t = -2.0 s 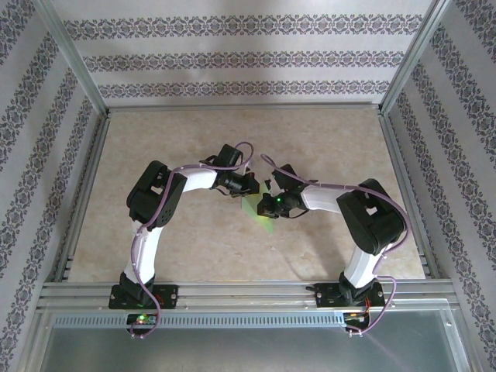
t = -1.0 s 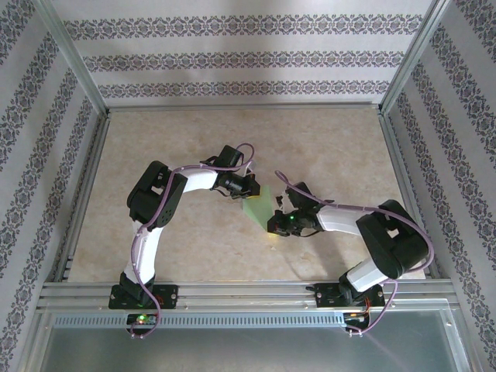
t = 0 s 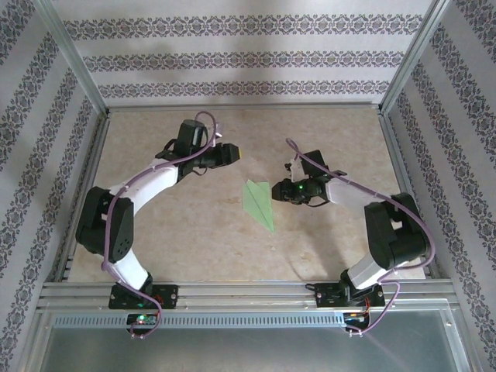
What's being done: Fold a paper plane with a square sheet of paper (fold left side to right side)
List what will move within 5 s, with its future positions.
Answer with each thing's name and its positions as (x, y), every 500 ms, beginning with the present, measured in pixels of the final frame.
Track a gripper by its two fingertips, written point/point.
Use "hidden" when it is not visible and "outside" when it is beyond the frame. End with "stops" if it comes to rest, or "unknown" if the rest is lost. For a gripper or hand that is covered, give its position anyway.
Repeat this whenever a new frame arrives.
green folded paper: (259, 203) (259, 203) (262, 175) (254, 145) (232, 141) (234, 138) (235, 135) (236, 132) (235, 132) (241, 133) hidden
robot's left gripper: (234, 157)/(241, 155) (225, 174)/(232, 171) (207, 160)/(218, 155) (221, 128)/(224, 124) (233, 129)/(234, 126) (233, 127)/(233, 127) (233, 125)/(233, 125) (233, 120)/(233, 120) (233, 120)/(233, 120) (216, 126)/(219, 124) (158, 134)/(169, 129)
robot's right gripper: (272, 197)/(279, 198) (265, 201)/(268, 202) (271, 179)/(271, 179) (260, 141)/(260, 141) (243, 141)/(243, 141) (243, 140)/(244, 140) (260, 148)/(268, 147) (242, 162)/(250, 161) (241, 149)/(244, 148) (248, 148)/(249, 148) (258, 166)/(259, 166)

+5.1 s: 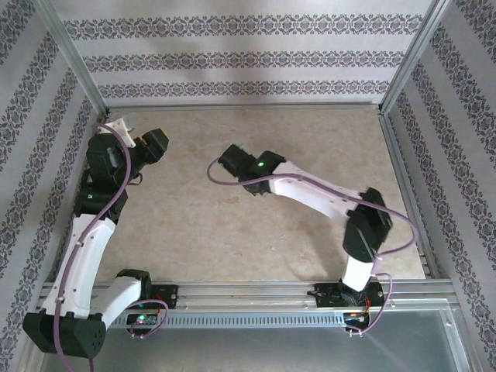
green folded paper: hidden (260, 186) (261, 188) (261, 188) (261, 188) (258, 190) (252, 195) (254, 197) (252, 202) stops
robot's left gripper: (152, 137)/(164, 132) (148, 143)/(160, 137) (167, 150)/(178, 145) (215, 180)/(225, 175) (245, 187)/(254, 182) (252, 181)/(252, 181) (245, 185)/(245, 185) (247, 185)/(247, 185) (245, 192)/(245, 192) (241, 195)/(246, 193) (226, 192)/(238, 198)
robot's right gripper: (263, 172)/(263, 172) (266, 192)/(267, 190) (248, 209)/(259, 197) (281, 173)/(299, 172) (321, 165)/(336, 180) (320, 163)/(334, 177) (277, 174)/(287, 181) (255, 190)/(263, 194) (252, 178)/(256, 180) (255, 181)/(255, 182) (261, 187)/(262, 187)

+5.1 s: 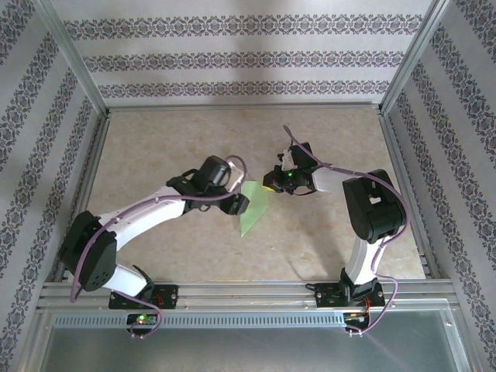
green folded paper: (253, 204) (253, 204) (253, 205) (255, 205) (256, 205) (257, 202) (259, 199) (262, 198) (267, 195) stops
robot's left gripper: (234, 196)/(246, 204) (248, 211)/(259, 224) (250, 212)/(256, 219) (247, 218)/(249, 221) (249, 221)/(250, 223) (253, 217)/(253, 217) (256, 213)/(257, 213) (263, 209)/(263, 209) (265, 202)/(265, 202) stops
robot's right gripper: (262, 185)/(262, 186) (262, 186)/(262, 186) (261, 187)/(262, 187) (263, 188)/(263, 188) (274, 181)/(280, 186) (302, 188)/(309, 193) (277, 191)/(288, 197) (269, 190)/(277, 196) (266, 188)/(274, 193) stops

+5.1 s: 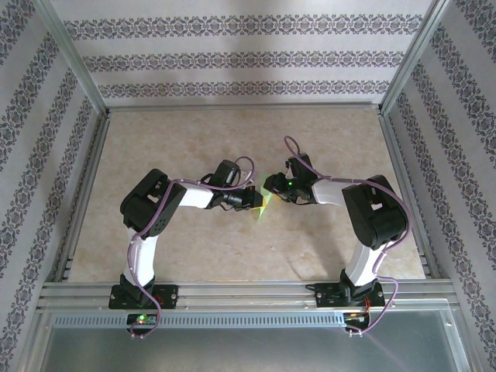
robot's right gripper: (265, 187)/(273, 192) (266, 188)/(273, 193) (266, 188)/(273, 193) (266, 188)/(273, 193) (266, 188)/(273, 193) (265, 188)/(273, 193) (265, 188)/(273, 193) (264, 187)/(272, 191) (264, 186)/(272, 191) (266, 184)/(273, 189) (275, 183)/(283, 188)

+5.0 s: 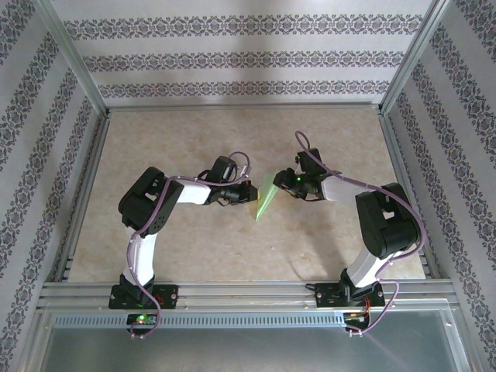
robot's left gripper: (258, 197)/(258, 197) (258, 198)/(259, 198) (258, 198)/(259, 198) (258, 198)/(260, 197) (259, 198)/(261, 197) (259, 198)/(261, 197) (251, 192)/(254, 192) (269, 206)/(270, 206) stops
robot's right gripper: (275, 183)/(283, 188) (268, 180)/(272, 183) (264, 184)/(268, 186) (266, 185)/(270, 187) (268, 188)/(272, 189) stops

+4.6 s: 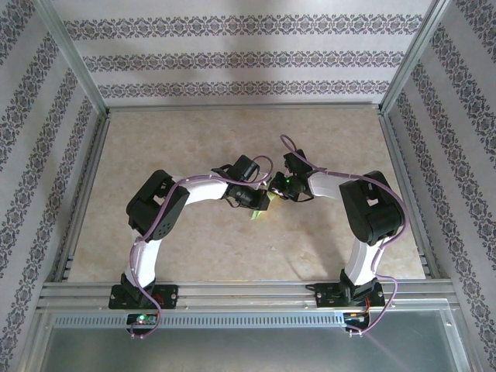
robot's left gripper: (267, 208)/(268, 208) (266, 206)/(267, 207) (265, 204)/(269, 205) (260, 199)/(264, 200) (259, 202)/(264, 203) (262, 201)/(263, 201) (265, 201)/(265, 201) (266, 202)/(266, 202) stops
robot's right gripper: (271, 191)/(274, 192) (271, 190)/(273, 192) (270, 190)/(273, 192) (270, 190)/(273, 192) (270, 190)/(273, 192) (269, 188)/(274, 191) (281, 177)/(288, 182) (277, 179)/(286, 185) stops

